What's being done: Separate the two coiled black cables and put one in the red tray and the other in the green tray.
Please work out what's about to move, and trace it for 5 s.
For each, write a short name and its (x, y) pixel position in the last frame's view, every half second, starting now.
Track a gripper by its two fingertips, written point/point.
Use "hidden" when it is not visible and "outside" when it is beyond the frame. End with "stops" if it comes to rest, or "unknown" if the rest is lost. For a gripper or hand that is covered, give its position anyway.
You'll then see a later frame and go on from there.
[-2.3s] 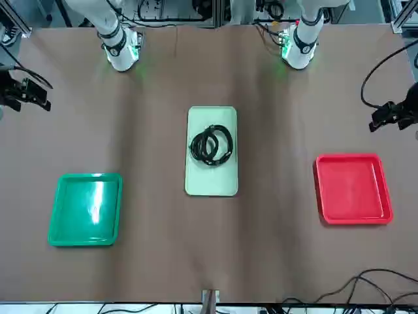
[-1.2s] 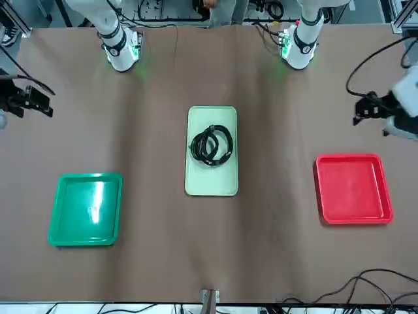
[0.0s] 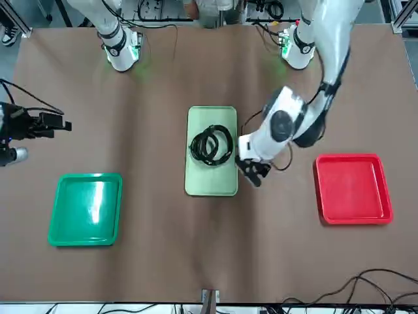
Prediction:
small coiled black cable: (204, 147) (204, 147) (204, 147) (204, 152) (203, 155) (201, 153) (198, 146) (194, 132) (188, 121) (183, 118) (180, 122)
large coiled black cable: (216, 145) (216, 145) (216, 146) (215, 148) (214, 149) (212, 147) (208, 140) (203, 126) (199, 115) (195, 111) (193, 116)
left gripper: (71, 126)/(54, 134) (84, 123)/(70, 131) (96, 121)/(85, 129) (105, 122)/(96, 131) (114, 123)/(108, 132) (121, 125)/(118, 134) (130, 127)/(130, 138) (141, 131)/(144, 143) (152, 133)/(156, 146) (163, 129)/(167, 142) (166, 130)/(168, 138)
right gripper: (238, 156)/(247, 166) (226, 156)/(233, 163) (216, 156)/(221, 161) (214, 155)/(219, 159) (212, 153)/(216, 157) (210, 148)/(213, 152) (209, 140)/(211, 144) (211, 125)/(213, 130) (215, 113)/(215, 118) (212, 108)/(213, 113) (209, 113)/(210, 117)

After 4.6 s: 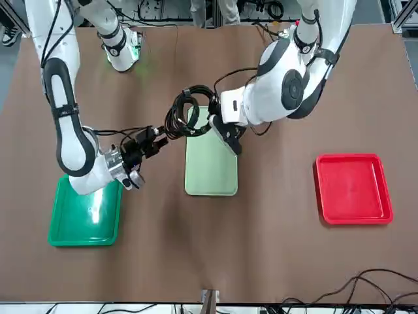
small coiled black cable: (182, 118) (179, 124) (178, 124) (175, 126) (151, 135) (124, 150) (93, 192) (83, 204) (79, 210) (81, 212) (83, 213)
large coiled black cable: (195, 111) (192, 117) (191, 117) (190, 118) (191, 120) (209, 133) (259, 162) (309, 170) (343, 177) (352, 181) (350, 183)
left gripper: (164, 128)/(168, 141) (166, 131)/(168, 137) (165, 132)/(167, 136) (162, 132)/(164, 137) (137, 139)/(138, 144) (111, 150)/(112, 155) (82, 185)/(82, 190) (73, 195)/(73, 200) (71, 201)/(71, 206) (69, 202)/(69, 208) (54, 188)/(47, 194)
right gripper: (212, 108)/(212, 113) (208, 114)/(209, 118) (207, 114)/(208, 118) (207, 114)/(207, 119) (208, 115)/(208, 120) (224, 129)/(225, 133) (274, 155)/(274, 160) (325, 162)/(326, 166) (360, 168)/(361, 173) (368, 171)/(368, 179) (370, 173)/(371, 178)

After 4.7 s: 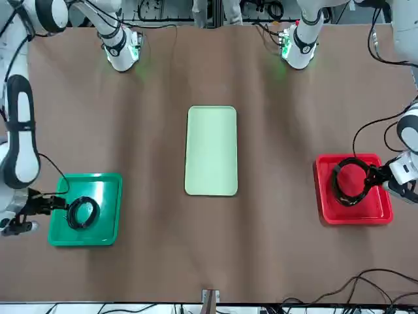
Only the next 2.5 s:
left gripper: (66, 201)/(66, 208) (47, 179)/(34, 184) (27, 156)/(1, 160) (40, 132)/(10, 132) (45, 120)/(15, 119) (45, 118)/(15, 117)
right gripper: (367, 171)/(366, 181) (372, 175)/(374, 176) (377, 179)/(381, 170) (362, 148)/(390, 150) (372, 126)/(402, 126) (372, 127)/(402, 127)

